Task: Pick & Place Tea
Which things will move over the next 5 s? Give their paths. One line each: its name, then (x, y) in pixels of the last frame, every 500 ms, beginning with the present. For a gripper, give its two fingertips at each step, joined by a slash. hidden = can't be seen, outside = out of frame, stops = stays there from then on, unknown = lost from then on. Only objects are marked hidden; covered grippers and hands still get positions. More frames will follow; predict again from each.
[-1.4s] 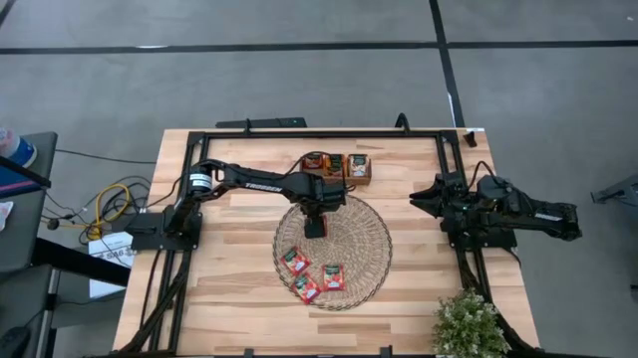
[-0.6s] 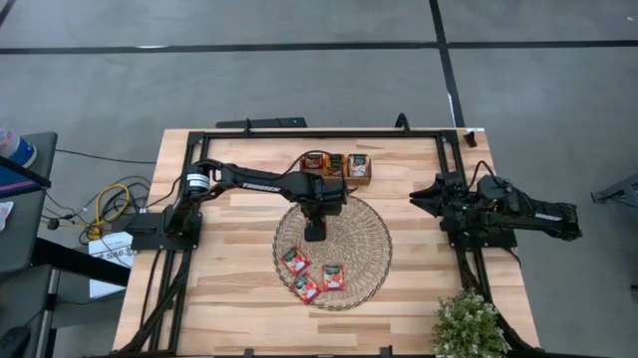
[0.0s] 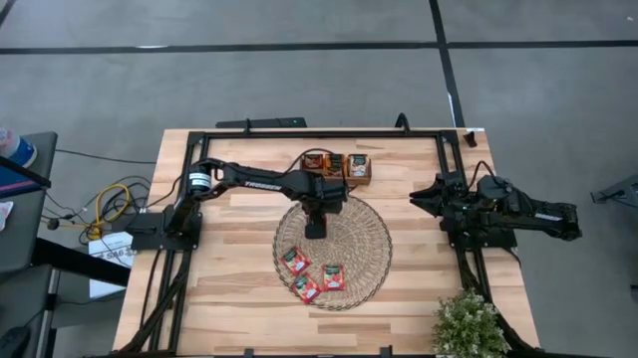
robot's left gripper: (321, 212)/(321, 222) (320, 214)/(319, 224) (320, 214)/(320, 221) (319, 212)/(319, 213) (322, 197)/(322, 197) (321, 166)/(321, 166) (317, 146)/(317, 146) (319, 149)/(319, 149) (320, 153)/(320, 154) stops

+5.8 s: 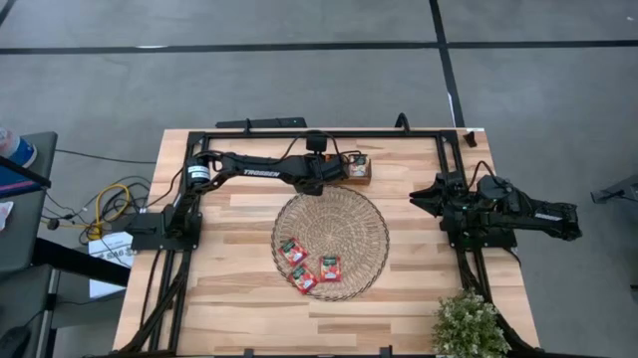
robot's left gripper: (319, 158)/(319, 158) (319, 158)/(319, 158) (318, 152)/(317, 159) (312, 134)/(312, 142) (305, 182)/(307, 193) (287, 227)/(293, 235) (288, 230)/(295, 237) (280, 241)/(287, 248) (285, 243)/(291, 250) (286, 237)/(292, 244) (286, 237)/(292, 244)

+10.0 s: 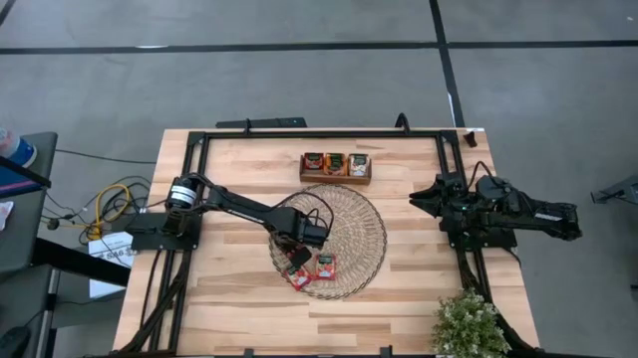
red tea bag: (295, 248) (298, 246) hidden hidden hidden (313, 162) stops
robot's left gripper: (283, 242)/(284, 243) (282, 224)/(282, 225) (295, 168)/(296, 169) (305, 152)/(306, 153) (308, 151)/(308, 151) (312, 155)/(312, 155) stops

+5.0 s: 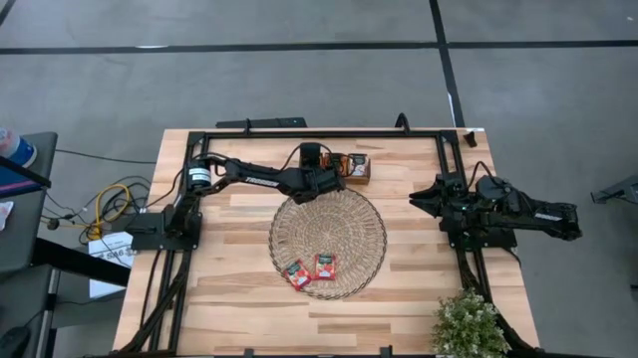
robot's left gripper: (313, 155)/(313, 155) (313, 153)/(313, 157) (306, 141)/(306, 147) (310, 141)/(310, 147) (325, 147)/(325, 154) (327, 218)/(332, 227) (325, 243)/(327, 253) (327, 243)/(328, 252) (324, 249)/(325, 259) (326, 254)/(326, 263) (326, 256)/(326, 265)

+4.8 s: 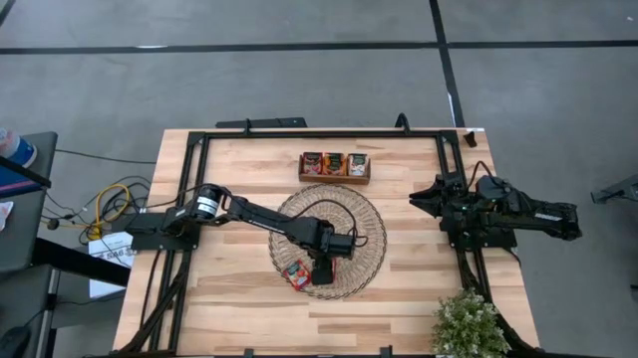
red tea bag: (325, 266) (328, 266) hidden hidden hidden (315, 161) (313, 163) stops
robot's left gripper: (326, 255)/(326, 264) (327, 260)/(327, 262) (332, 252)/(332, 252) (336, 201)/(336, 201) (316, 150)/(316, 150) (311, 148)/(311, 148) (308, 158)/(308, 158) (308, 157)/(308, 157) (310, 156)/(310, 156) (312, 158)/(312, 158) (307, 161)/(307, 161)

